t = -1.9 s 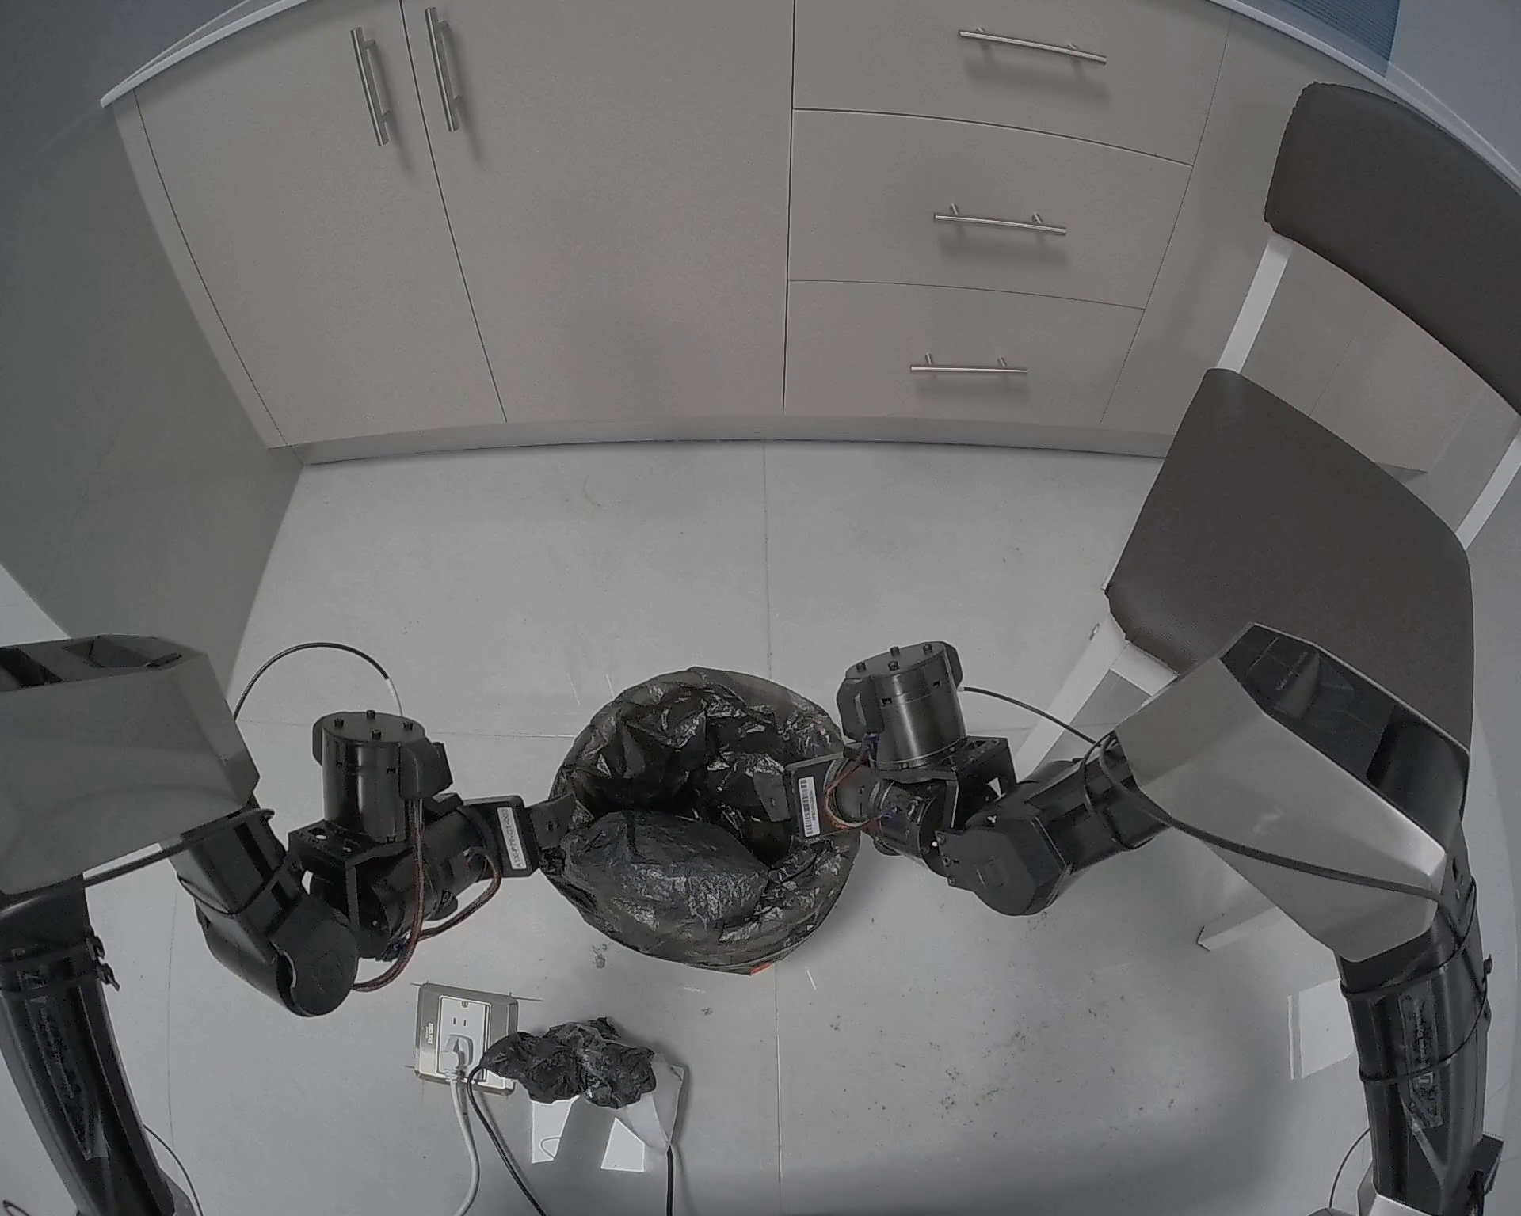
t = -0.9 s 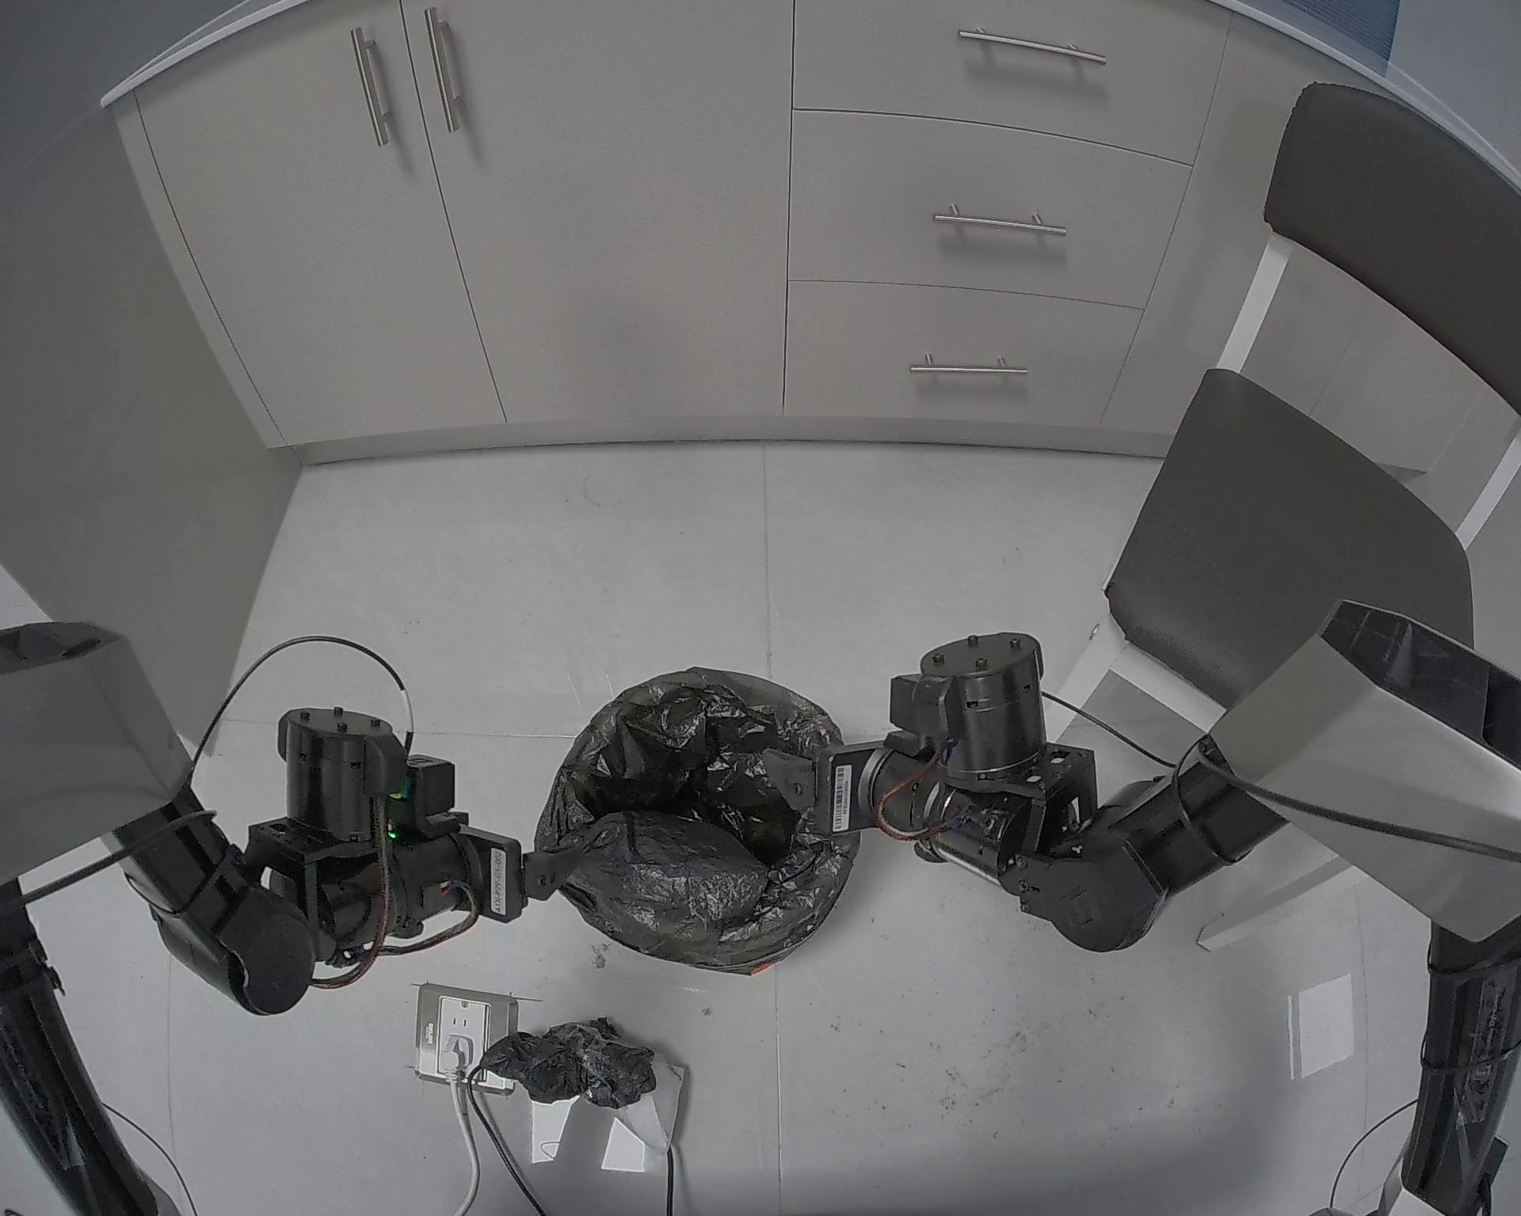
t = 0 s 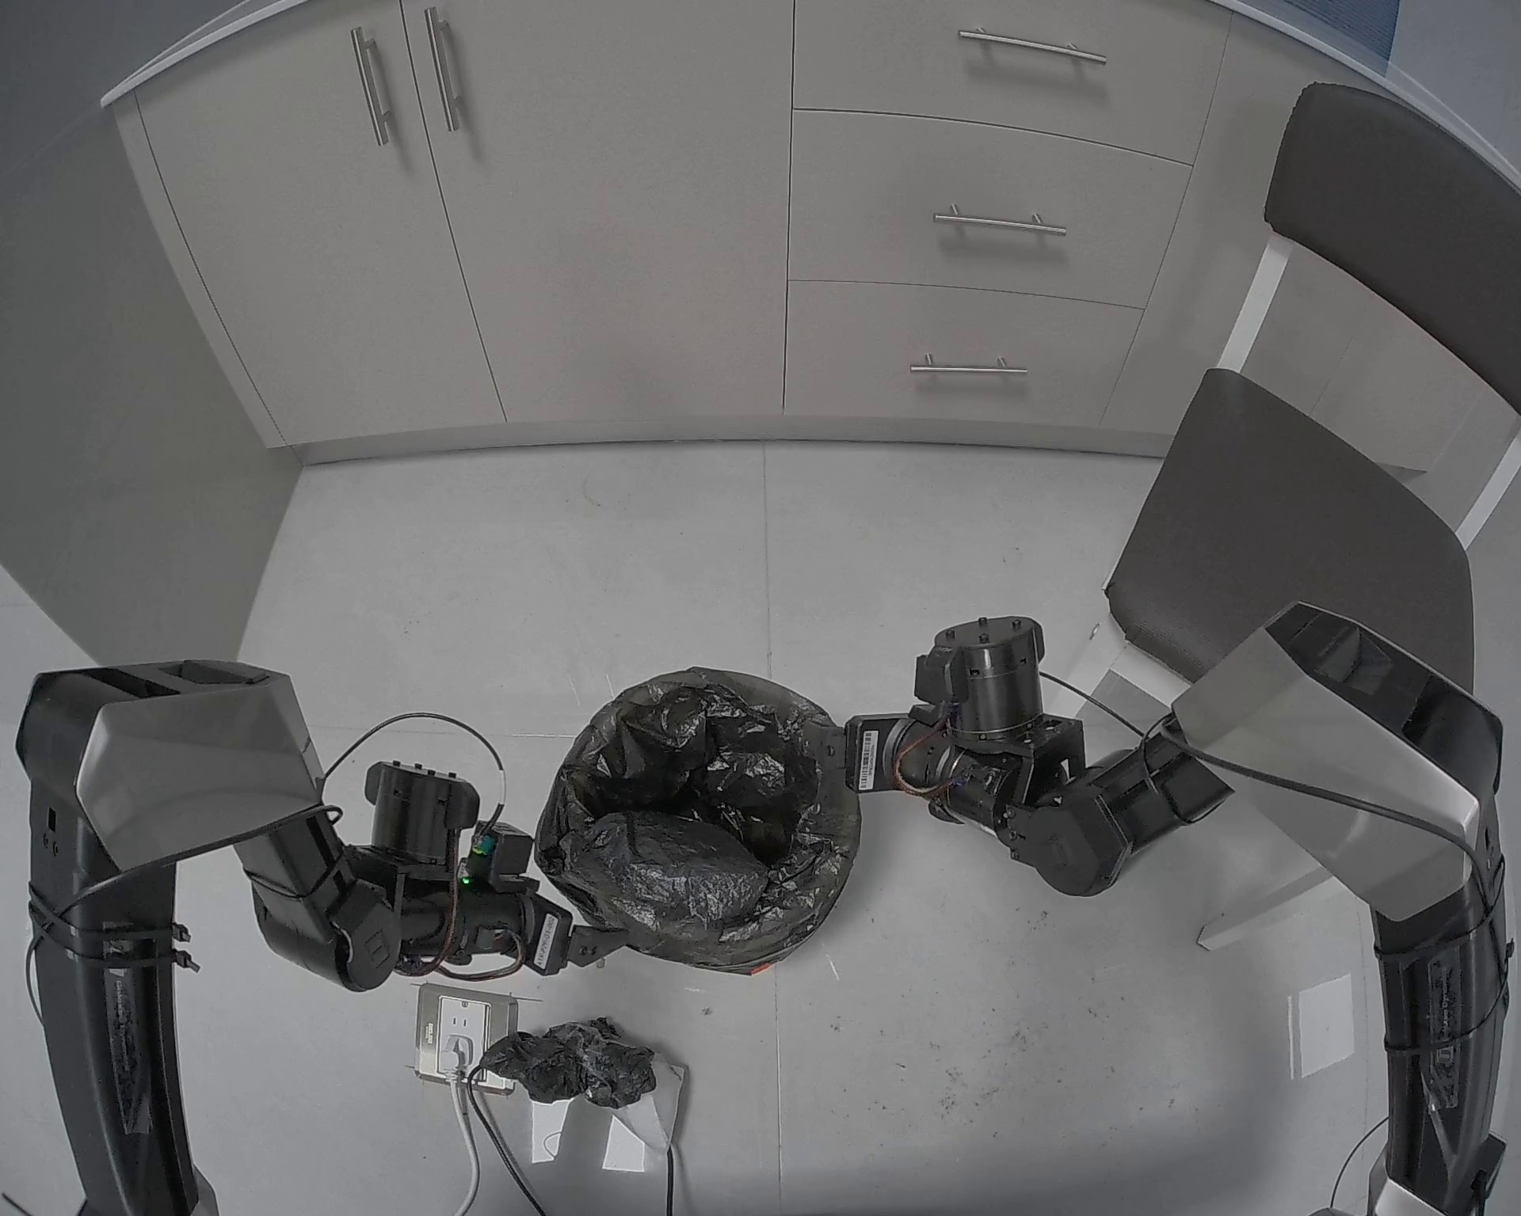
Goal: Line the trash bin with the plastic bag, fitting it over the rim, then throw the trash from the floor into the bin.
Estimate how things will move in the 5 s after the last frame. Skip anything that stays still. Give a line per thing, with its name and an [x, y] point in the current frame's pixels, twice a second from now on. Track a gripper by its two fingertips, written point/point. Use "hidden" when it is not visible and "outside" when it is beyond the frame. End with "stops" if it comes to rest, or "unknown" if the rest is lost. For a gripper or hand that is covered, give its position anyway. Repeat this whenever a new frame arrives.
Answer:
round trash bin: [703, 819] [701, 810] [701, 808] [701, 808] [700, 777] [699, 739] [709, 734] [718, 735] [727, 740] [736, 743] [746, 743]
black plastic bin liner: [701, 817] [699, 807] [699, 805] [699, 805] [697, 775] [696, 736] [707, 731] [716, 732] [724, 738] [734, 741] [744, 741]
crumpled black and white plastic trash: [587, 1071] [587, 1071] [587, 1071] [587, 1071] [589, 1049] [589, 1019] stops
robot's left gripper: [539, 884]/[624, 931] [554, 862]/[630, 901] [560, 880]/[632, 921] [548, 887]/[627, 912] [545, 892]/[626, 918] [550, 903]/[630, 930] [568, 855]/[642, 908] [578, 825]/[647, 874] [568, 853]/[623, 910] [532, 854]/[586, 902] [543, 925]/[594, 967]
robot's right gripper: [812, 720]/[919, 714] [821, 722]/[924, 718] [829, 723]/[929, 720] [830, 726]/[930, 723] [832, 723]/[932, 720] [839, 719]/[938, 717] [848, 710]/[946, 710] [851, 714]/[948, 715] [860, 713]/[954, 714] stops

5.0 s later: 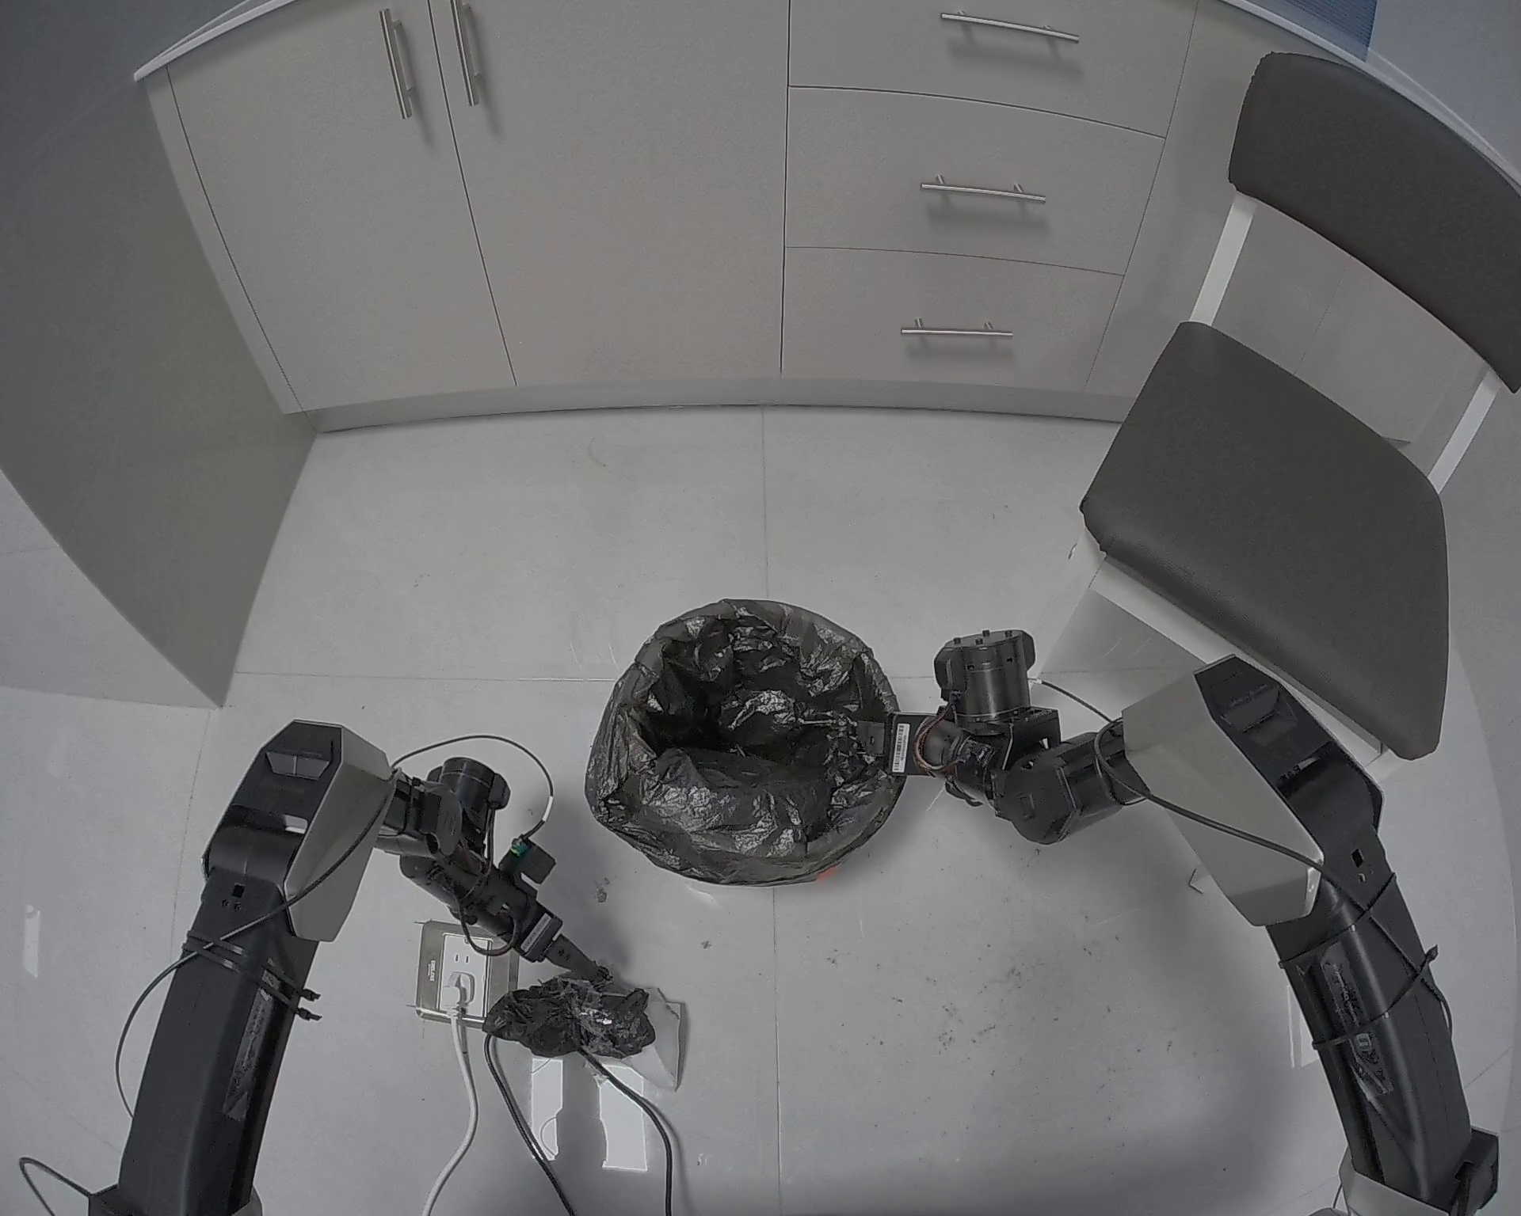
crumpled black and white plastic trash: [589, 1021] [589, 1036] [591, 1049] [592, 1052] [590, 1052] [579, 1059] [554, 1108] [528, 1157] [526, 1133] [568, 1036] [587, 957]
robot's left gripper: [543, 925]/[594, 967] [548, 967]/[597, 1008] [551, 1002]/[597, 1045] [553, 996]/[599, 1039] [555, 1004]/[600, 1047] [576, 1025]/[579, 1028] [561, 1052]/[564, 1054] [520, 1119]/[523, 1119] [510, 1107]/[514, 1106] [544, 1005]/[548, 1004] [551, 927]/[556, 924]
robot's right gripper: [866, 723]/[957, 725] [865, 721]/[956, 724] [848, 697]/[941, 700] [823, 686]/[918, 688] [823, 680]/[918, 685] [823, 677]/[918, 682] [824, 678]/[919, 683] [832, 662]/[928, 669] [847, 588]/[948, 602] [855, 499]/[962, 518] [853, 432]/[970, 457]

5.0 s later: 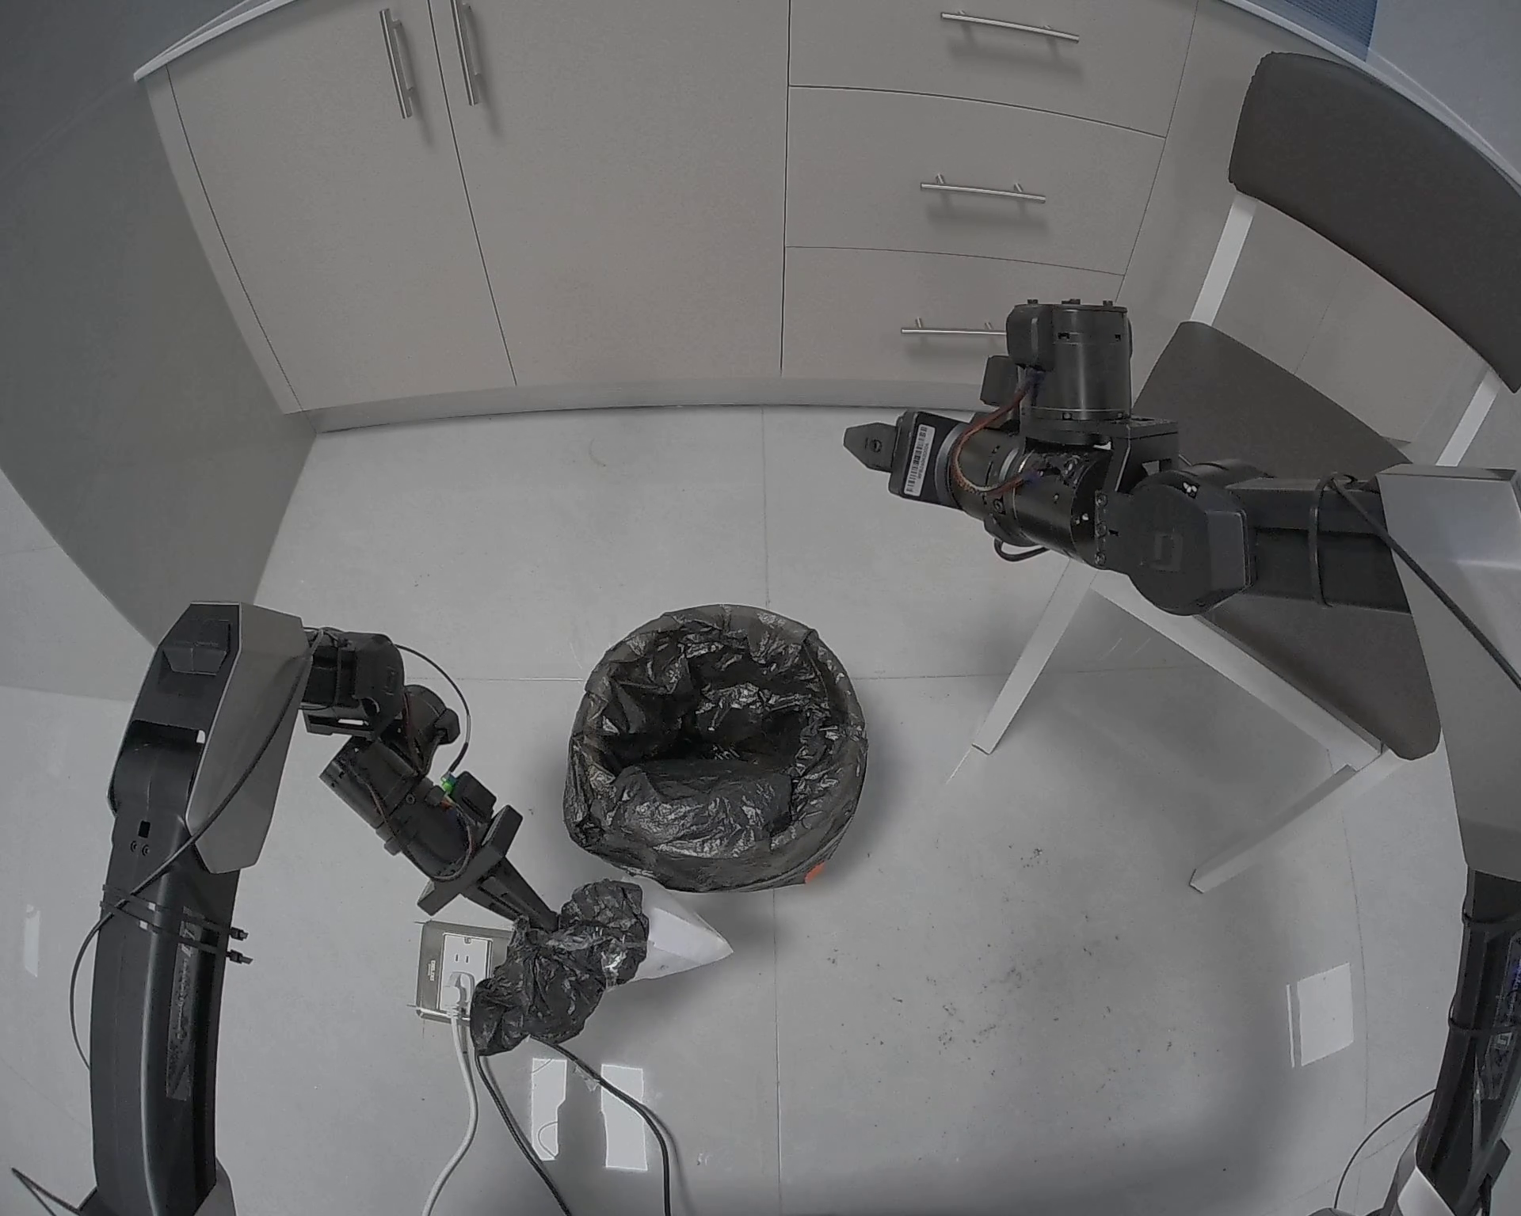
crumpled black and white plastic trash: [587, 957] [613, 884] [625, 852] [627, 845] [627, 845] [649, 800] [663, 753] [675, 757] [687, 763] [691, 770] [707, 748]
robot's left gripper: [551, 927]/[556, 924] [586, 841]/[590, 837] [597, 808]/[602, 803] [600, 809]/[604, 803] [601, 797]/[605, 790] [605, 764]/[609, 758] [621, 717]/[624, 711] [631, 721]/[634, 714] [644, 731]/[648, 725] [651, 730]/[655, 724] [630, 755]/[679, 650]
robot's right gripper: [853, 432]/[970, 457] [881, 419]/[1003, 444] [885, 383]/[1013, 413] [885, 367]/[1014, 400] [881, 361]/[1011, 394] [881, 347]/[1012, 382] [884, 322]/[1017, 361] [883, 315]/[1019, 355] [890, 328]/[1028, 370] [891, 319]/[1029, 364] [896, 311]/[1034, 362]

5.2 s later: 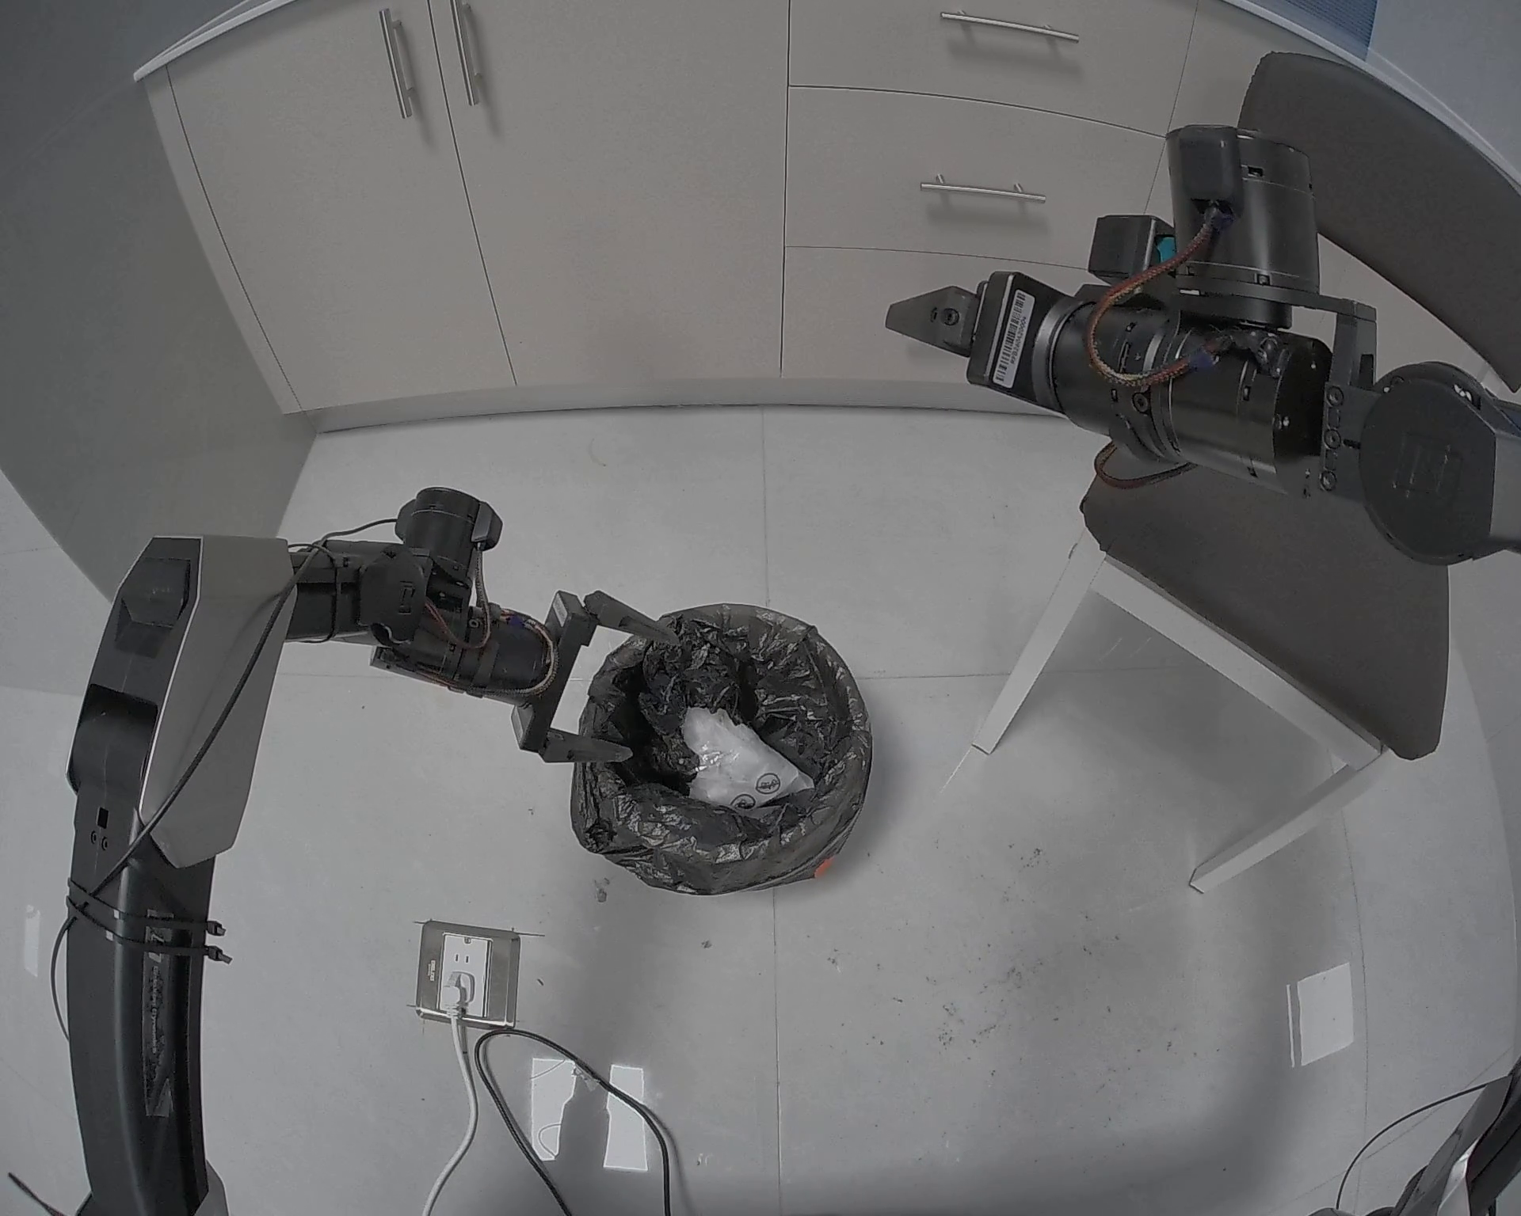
crumpled black and white plastic trash: [715, 736] [715, 736] [715, 736] [715, 736] [716, 740] [717, 744] [734, 743] [742, 730] stops
robot's left gripper: [629, 748]/[675, 640] [658, 711]/[669, 689] [697, 723]/[700, 720] [690, 762]/[694, 760] [676, 770]/[680, 770] [670, 767]/[674, 768] [698, 791]/[702, 792] [713, 770]/[717, 771] [683, 712]/[687, 712] [611, 553]/[616, 552] [151, 635]/[157, 634]
robot's right gripper: [898, 310]/[1036, 361] [895, 282]/[1033, 338] [898, 275]/[1038, 333] [908, 260]/[1046, 323] [905, 280]/[1043, 340] [906, 263]/[1043, 326] [909, 277]/[1044, 337] [902, 281]/[1038, 341] [905, 266]/[1042, 329] [926, 224]/[1068, 297] [1391, 249]/[1471, 315]

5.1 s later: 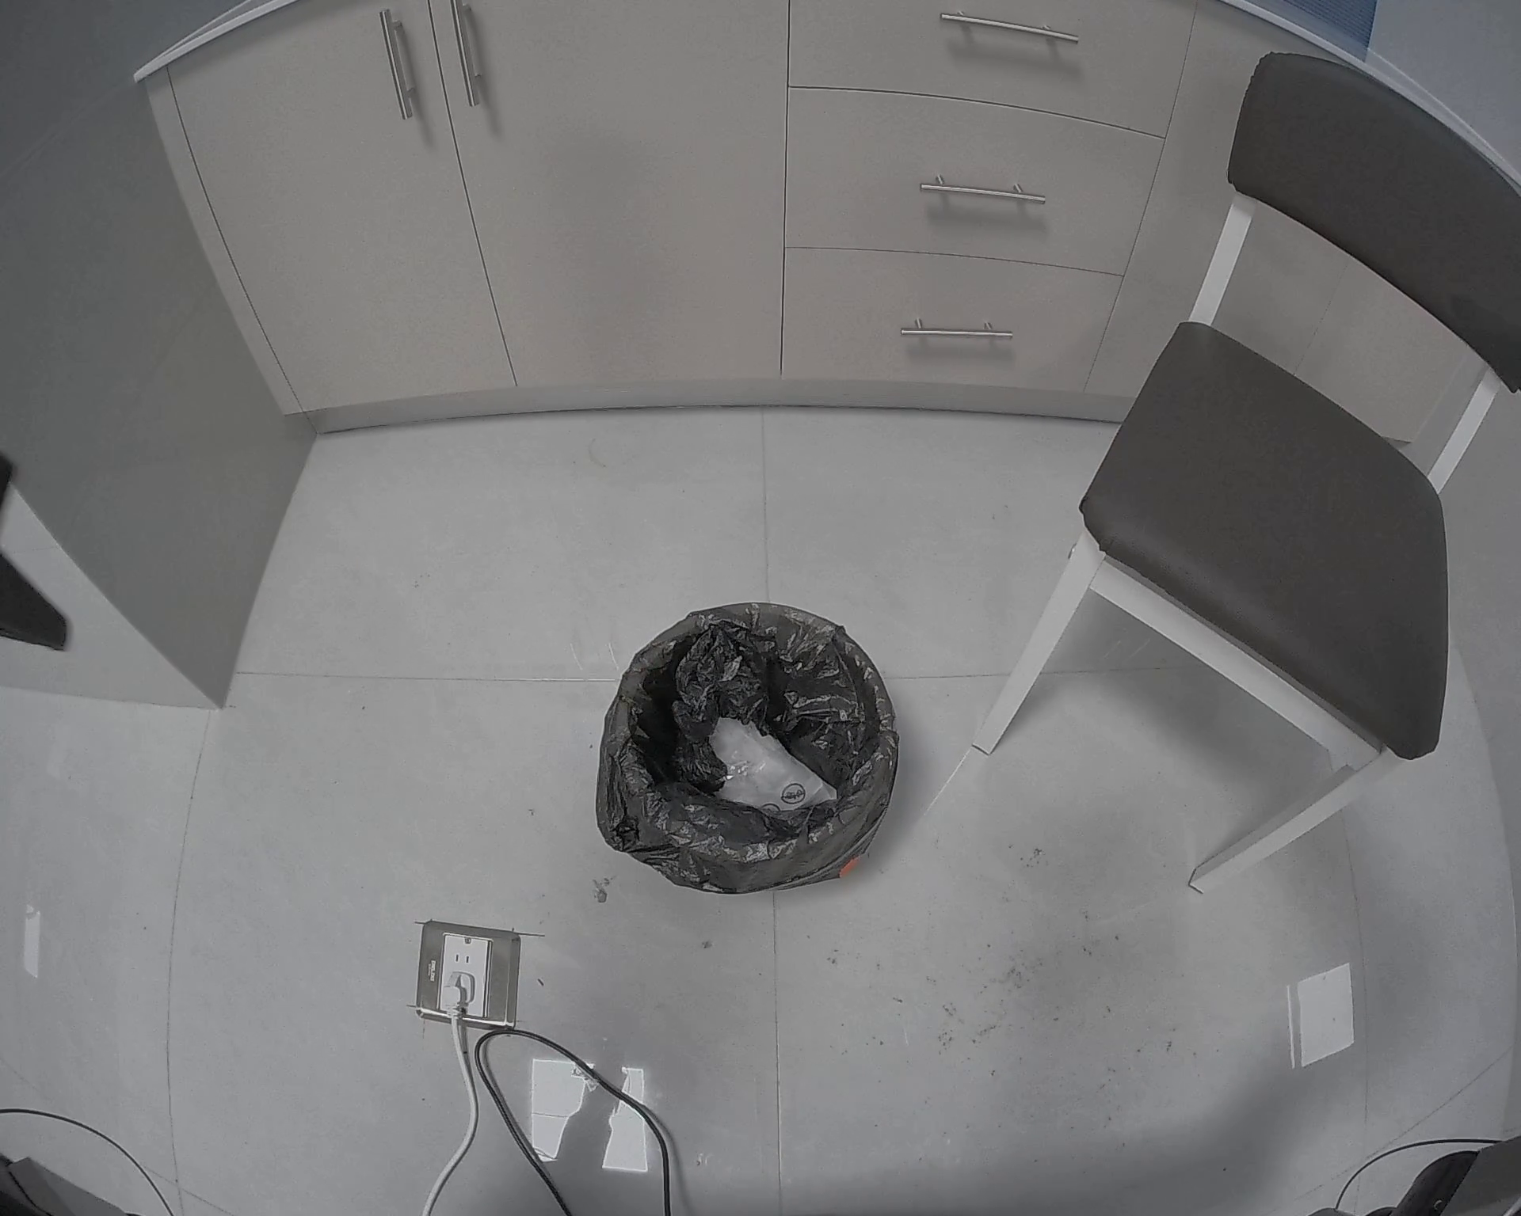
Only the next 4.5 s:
robot's left gripper: [57, 635]/[62, 634] outside outside outside [112, 1042]/[117, 1045] stops
robot's right gripper: [1472, 305]/outside outside outside outside [1466, 987]/outside [1473, 979]/outside [1507, 955]/outside [1436, 1017]/[1512, 965] [1420, 1034]/[1502, 978] [1421, 1032]/[1503, 976]

